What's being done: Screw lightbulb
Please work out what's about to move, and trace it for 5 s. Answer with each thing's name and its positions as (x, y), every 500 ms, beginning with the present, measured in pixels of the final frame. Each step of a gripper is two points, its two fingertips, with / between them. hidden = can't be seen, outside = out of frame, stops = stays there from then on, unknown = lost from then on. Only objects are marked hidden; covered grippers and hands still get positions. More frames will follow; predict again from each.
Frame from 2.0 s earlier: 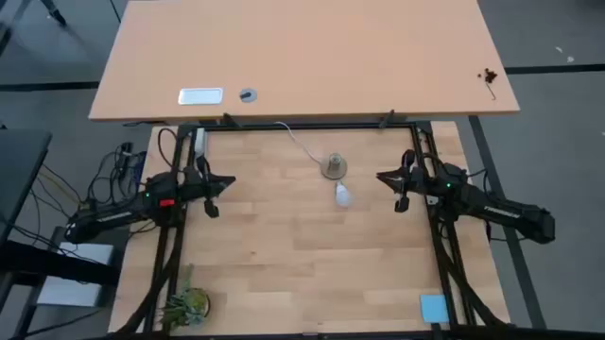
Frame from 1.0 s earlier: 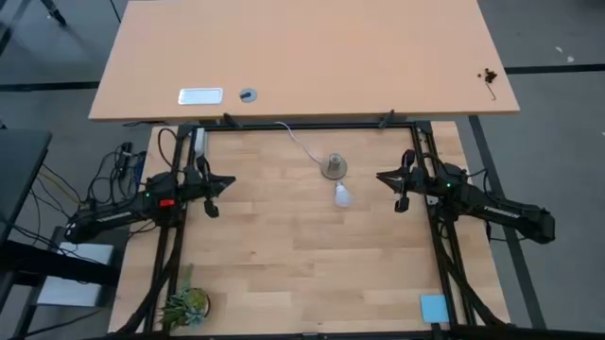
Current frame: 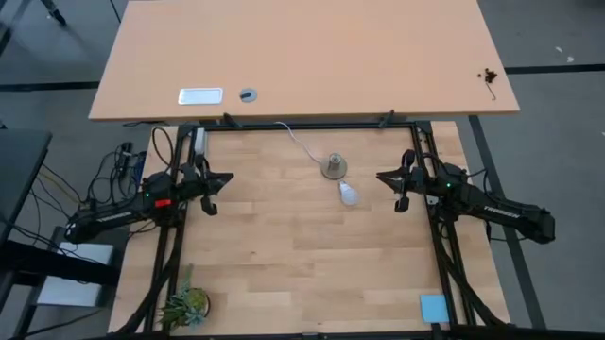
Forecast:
robot's left gripper: (234, 176)/(234, 176) (228, 170)/(228, 170) (231, 173)/(231, 173) (224, 159)/(224, 159) (239, 176)/(239, 176) (251, 176)/(251, 177) (265, 182)/(265, 182) (271, 190)/(271, 190) (273, 196)/(273, 196) (293, 204)/(293, 204) (310, 197)/(310, 197)

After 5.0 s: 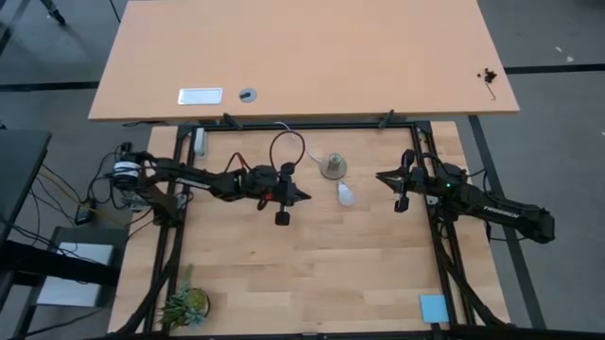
white light bulb: (345, 195) (346, 194) (346, 195) (344, 195) (346, 195) (347, 195) (347, 200) (349, 202) (356, 196) (361, 185) (359, 178)
robot's left gripper: (310, 197)/(310, 197) (324, 193)/(324, 193) (348, 189)/(348, 189) (345, 184)/(345, 184) (342, 196)/(342, 196) (350, 187)/(350, 187) (344, 197)/(344, 197) (336, 203)/(336, 203) (350, 187)/(350, 187) (350, 175)/(350, 176) (350, 174)/(351, 178)

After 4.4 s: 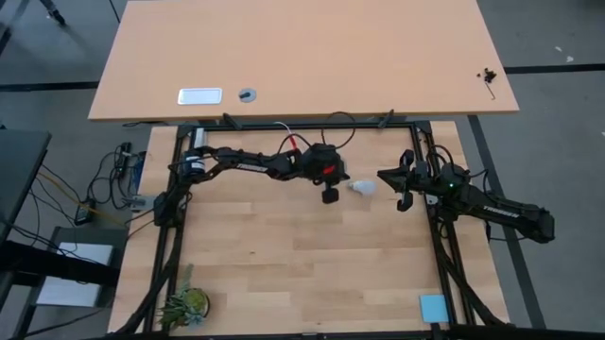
white light bulb: (362, 187) (359, 179) (356, 171) (354, 163) (356, 166) (359, 169) (360, 166) (365, 155) (366, 144) (359, 132) (357, 133)
robot's left gripper: (348, 176)/(348, 177) (350, 175)/(351, 177) (351, 171)/(355, 181) (350, 167)/(356, 177) (352, 169)/(357, 179) (354, 176)/(358, 187) (342, 164)/(347, 174) (354, 171)/(358, 182) (354, 165)/(357, 175) (358, 161)/(358, 161) (336, 130)/(336, 130)
robot's right gripper: (378, 174)/(378, 171) (379, 173)/(379, 170) (379, 173)/(379, 170) (379, 173)/(379, 171) (379, 173)/(379, 171) (379, 173)/(379, 171) (379, 173)/(379, 171) (379, 173)/(379, 171) (383, 164)/(383, 162) (376, 155)/(379, 151) (360, 145)/(368, 142)

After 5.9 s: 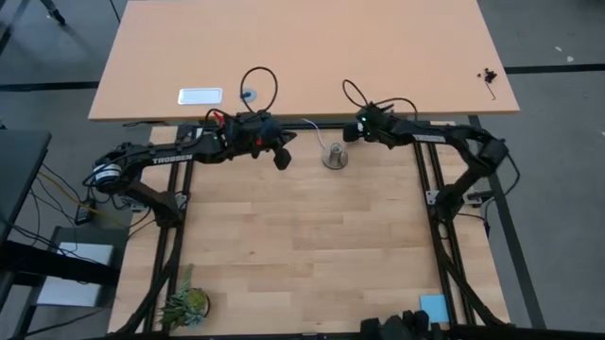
white light bulb: (357, 133) (357, 133) (354, 128) (346, 117) (336, 117) (324, 133) (316, 141) (314, 142) (314, 140) (313, 138) (310, 134)
robot's left gripper: (295, 135)/(295, 135) (294, 135)/(295, 136) (297, 132)/(297, 132) (307, 135)/(307, 136) (311, 143)/(311, 148) (313, 146)/(312, 157) (315, 151)/(313, 162) (317, 152)/(315, 163) (317, 153)/(316, 161) (316, 151)/(314, 157) (312, 141)/(311, 148)
robot's right gripper: (351, 131)/(366, 131) (347, 134)/(362, 133) (340, 128)/(353, 127) (335, 103)/(346, 96) (325, 124)/(332, 109) (315, 142)/(320, 125) (308, 149)/(312, 131) (306, 150)/(310, 132) (307, 150)/(311, 130) (323, 143)/(328, 121) (345, 120)/(353, 110)

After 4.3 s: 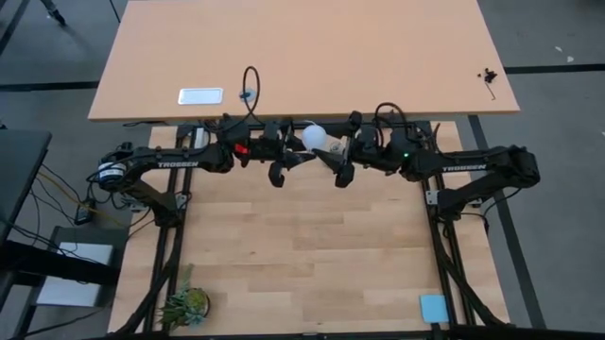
white light bulb: (314, 139) (311, 136) (308, 132) (293, 140) (285, 146) (290, 153) (295, 160) (299, 164) (300, 155) (302, 150) (306, 151)
metal lamp socket with white cord: (335, 156) (335, 156) (335, 156) (334, 156) (331, 161) (324, 169) (318, 177) (313, 184) stops
robot's left gripper: (316, 149)/(315, 156) (314, 148)/(312, 155) (308, 139)/(308, 145) (295, 148)/(294, 155) (288, 152)/(288, 158) (288, 152)/(288, 158) (290, 159)/(290, 166) (303, 169)/(303, 175) (307, 160)/(306, 167) (310, 154)/(309, 161) (312, 157)/(311, 163)
robot's right gripper: (315, 146)/(320, 125) (342, 125)/(353, 107) (338, 128)/(338, 128) (338, 139)/(338, 139) (330, 157)/(330, 157) (316, 187)/(316, 187) (316, 186)/(316, 186) (331, 163)/(331, 162) (320, 160)/(324, 139) (307, 167)/(309, 141) (301, 164)/(304, 139)

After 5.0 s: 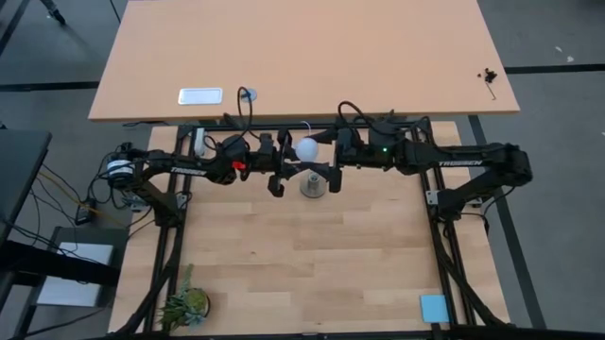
white light bulb: (306, 151) (307, 152) (307, 153) (306, 151) (304, 150) (303, 151) (313, 151) (322, 150) (325, 160) (317, 165) (313, 167)
robot's left gripper: (312, 157)/(311, 163) (312, 157)/(311, 164) (312, 157)/(311, 166) (311, 157)/(310, 164) (308, 156)/(307, 162) (309, 157)/(308, 164) (311, 158)/(310, 167) (310, 153)/(309, 163) (308, 148)/(308, 157) (307, 143)/(307, 152) (307, 142)/(308, 152)
robot's right gripper: (301, 164)/(304, 139) (299, 166)/(302, 144) (300, 164)/(302, 146) (299, 168)/(302, 145) (299, 169)/(301, 148) (300, 163)/(301, 152) (304, 160)/(305, 148) (323, 156)/(324, 144) (322, 165)/(325, 156) (312, 170)/(315, 162) (308, 175)/(311, 167)

